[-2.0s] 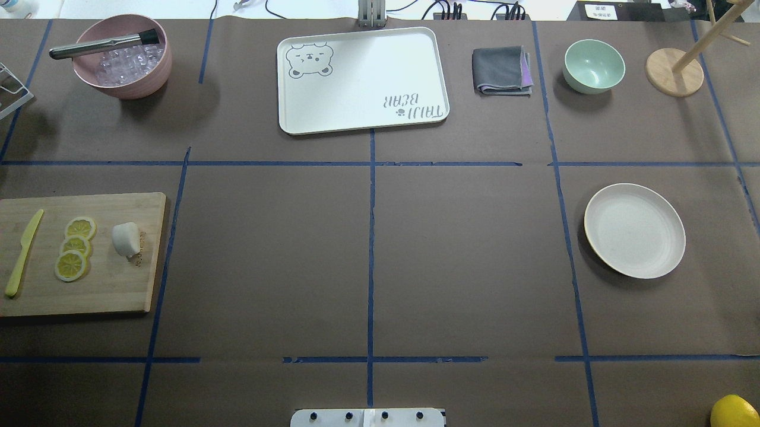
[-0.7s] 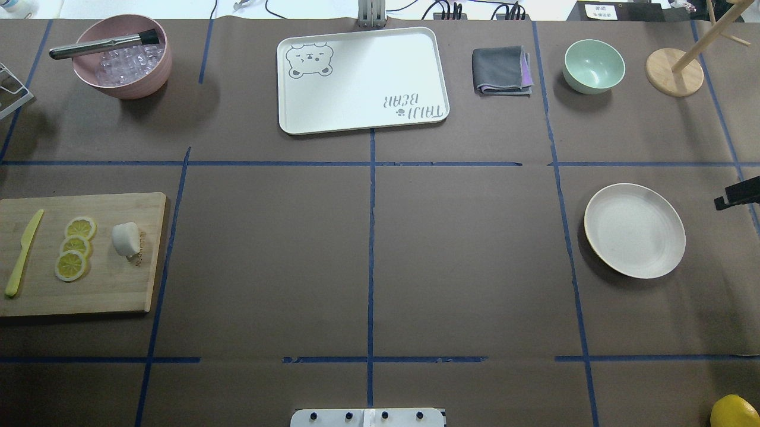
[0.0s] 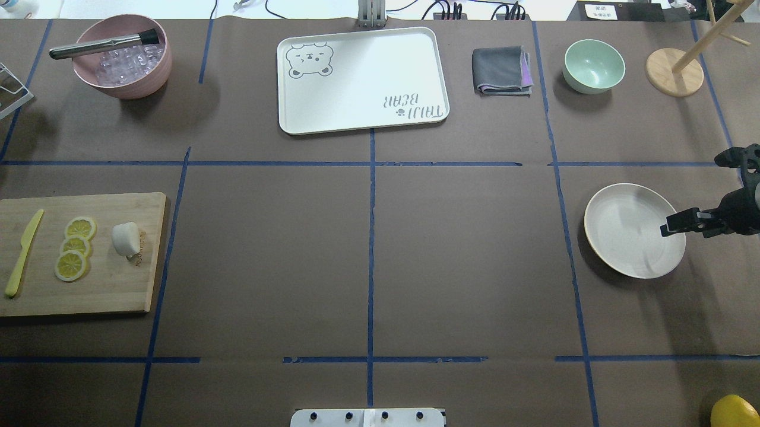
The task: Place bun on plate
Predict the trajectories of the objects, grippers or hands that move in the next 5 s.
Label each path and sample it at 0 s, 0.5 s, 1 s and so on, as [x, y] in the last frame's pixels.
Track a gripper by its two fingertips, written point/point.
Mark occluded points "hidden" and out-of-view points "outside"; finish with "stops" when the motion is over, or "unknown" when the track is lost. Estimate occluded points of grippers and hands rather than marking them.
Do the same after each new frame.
round white plate: [634, 230] [634, 230] [629, 233] [578, 215] [471, 191] [403, 192] [376, 218] [363, 230] stops
robot's right gripper: [663, 231]/[702, 232] [664, 239]/[699, 241] [669, 239]/[675, 239] [626, 215]/[628, 215] [511, 181]/[513, 181] [440, 198]/[442, 198] [417, 223]/[418, 223] [402, 232]/[410, 234] [404, 201]/[440, 207] [509, 137]/[554, 135] [670, 124]/[713, 113]

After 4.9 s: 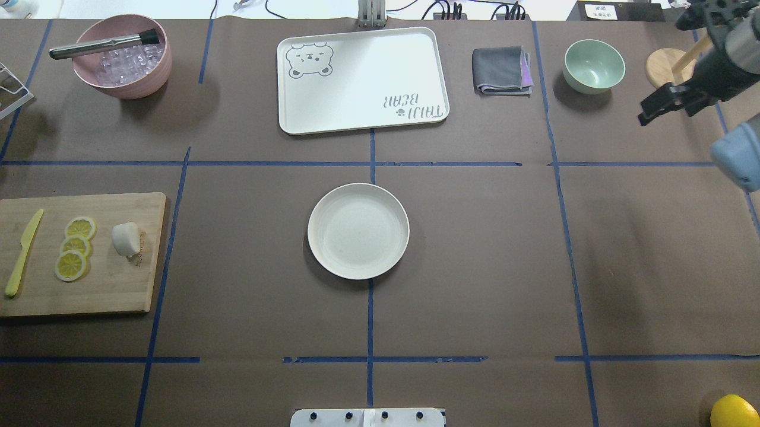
small white bun: [126, 240] [126, 240] [126, 240] [126, 240] [126, 240] [126, 240] [126, 240] [127, 241] [171, 222] [253, 209] [328, 215]
robot's left gripper: outside outside outside [8, 189]/[53, 191] [75, 229]/[120, 222] [90, 242]/[134, 232] [103, 244]/[142, 236] [121, 249]/[142, 245] [159, 231]/[174, 228] [247, 211]/[262, 208] [325, 220]/[340, 219]
robot's right gripper: [638, 123]/[682, 114] outside outside outside stops

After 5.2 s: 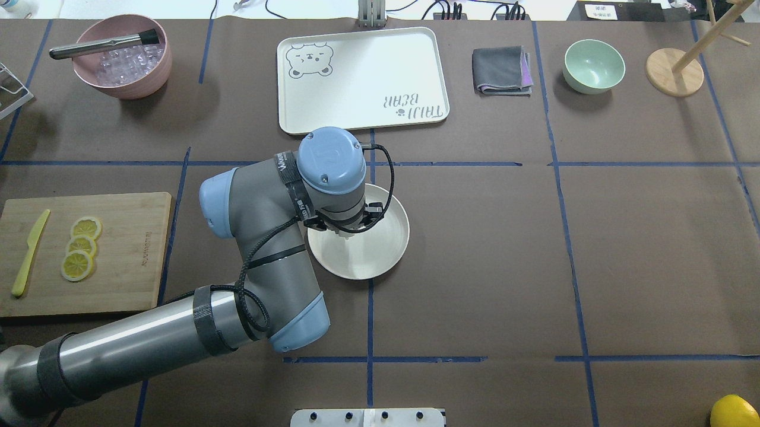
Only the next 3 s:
robot's left gripper: [337, 228]/[353, 226] [329, 233]/[373, 230] [318, 222]/[363, 221] [227, 190]/[276, 199] [54, 127]/[103, 143] outside outside

